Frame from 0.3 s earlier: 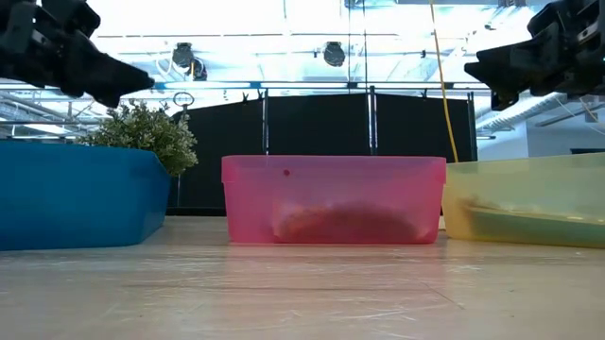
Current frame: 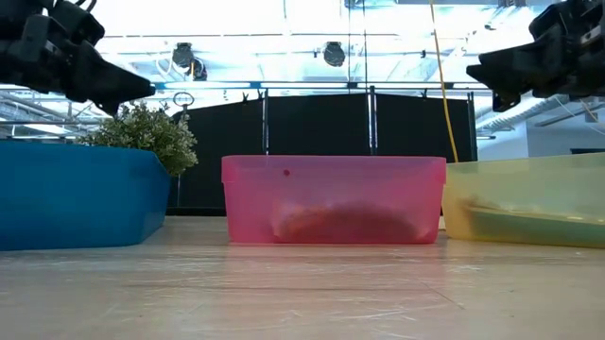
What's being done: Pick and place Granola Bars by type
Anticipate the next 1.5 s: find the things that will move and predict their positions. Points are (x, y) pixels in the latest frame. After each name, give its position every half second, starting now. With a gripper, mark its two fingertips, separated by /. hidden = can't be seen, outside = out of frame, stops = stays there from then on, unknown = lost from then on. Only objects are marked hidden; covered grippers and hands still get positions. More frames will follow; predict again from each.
robot's left gripper: (156, 88)/(150, 83) (162, 108)/(158, 103) (161, 111)/(156, 105) (164, 104)/(160, 99)
robot's right gripper: (478, 64)/(468, 73) (470, 75)/(462, 83) (468, 83)/(461, 90) (468, 77)/(461, 85)

